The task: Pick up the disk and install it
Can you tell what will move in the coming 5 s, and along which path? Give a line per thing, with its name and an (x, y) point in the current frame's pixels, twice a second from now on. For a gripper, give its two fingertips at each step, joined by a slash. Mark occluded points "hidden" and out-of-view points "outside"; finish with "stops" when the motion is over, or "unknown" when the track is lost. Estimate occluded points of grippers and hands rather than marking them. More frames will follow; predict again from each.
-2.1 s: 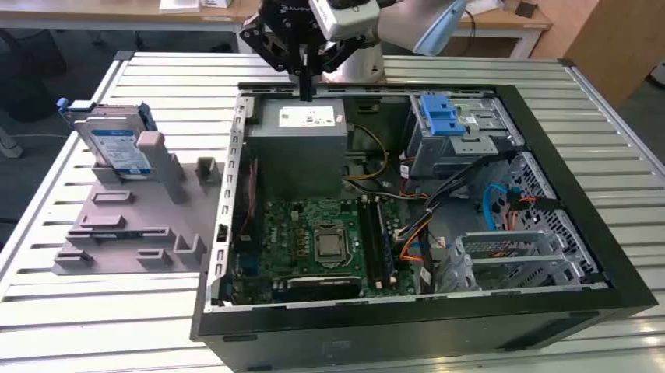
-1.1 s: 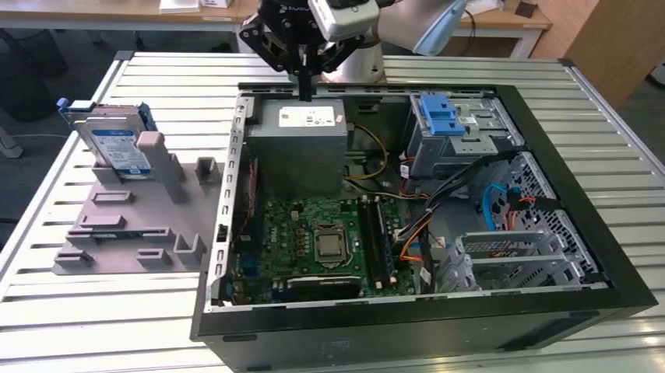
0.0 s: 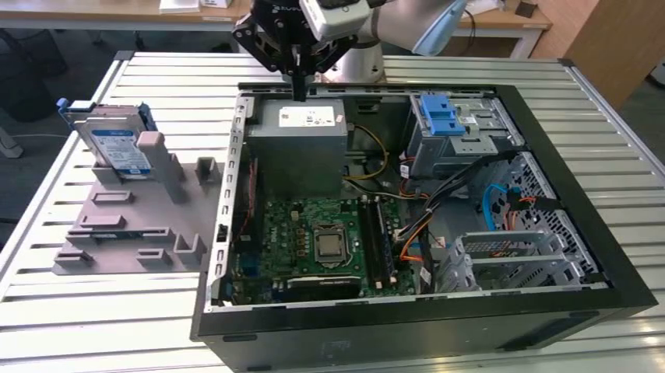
gripper: (302, 99)/(301, 99) (299, 99)/(298, 99) (296, 99)/(295, 99) (293, 99)/(292, 99) (291, 99)/(290, 99) (288, 99)/(287, 99) (285, 99)/(284, 99) (280, 99)/(280, 99) (275, 99)/(274, 99) (270, 98)/(270, 98) (268, 96)/(267, 96)

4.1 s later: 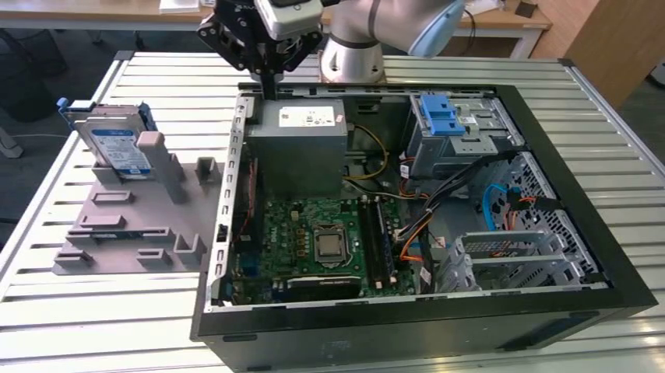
gripper: (274, 98)/(273, 98) (270, 97)/(269, 97) (267, 96)/(267, 96) (264, 95)/(263, 95) (260, 94)/(260, 94) (255, 94)/(255, 94) (250, 94)/(250, 94) (246, 94)/(245, 94) (241, 93)/(241, 93) (237, 92)/(236, 92) (232, 91)/(232, 91)

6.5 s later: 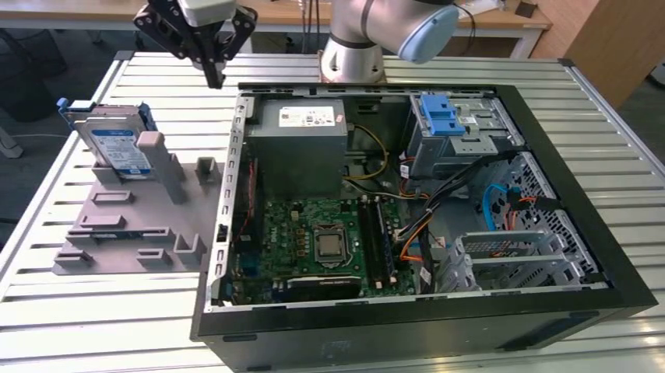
gripper: (219, 88)/(219, 88) (216, 87)/(215, 87) (212, 86)/(211, 86) (208, 86)/(207, 86) (204, 86)/(203, 86) (197, 85)/(196, 85) (190, 85)/(190, 85) (184, 85)/(184, 85) (180, 85)/(179, 85) (175, 85)/(174, 85) (170, 85)/(170, 85)

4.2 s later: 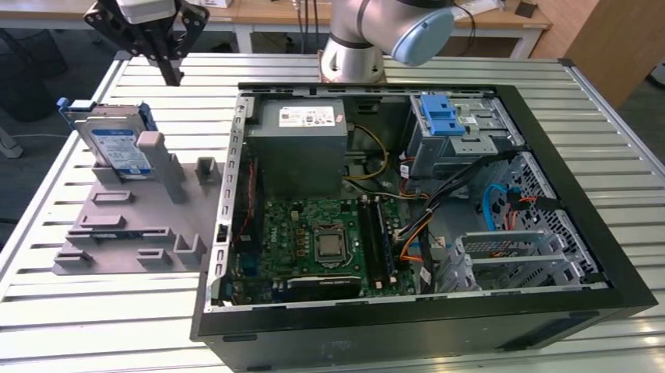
gripper: (178, 85)/(177, 85) (173, 85)/(172, 85) (168, 85)/(168, 85) (164, 85)/(163, 85) (159, 85)/(159, 85) (154, 84)/(154, 84) (149, 84)/(149, 84) (143, 84)/(143, 84) (136, 85)/(135, 85) (128, 85)/(128, 85) (121, 86)/(121, 86)

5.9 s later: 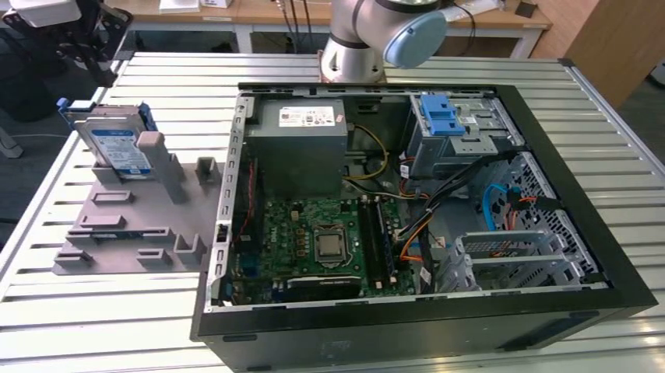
gripper: (111, 87)/(110, 87) (103, 88)/(102, 88) (97, 88)/(97, 88) (92, 89)/(92, 89) (88, 89)/(87, 89) (84, 89)/(83, 89) (79, 89)/(79, 89) (74, 90)/(74, 90) stops

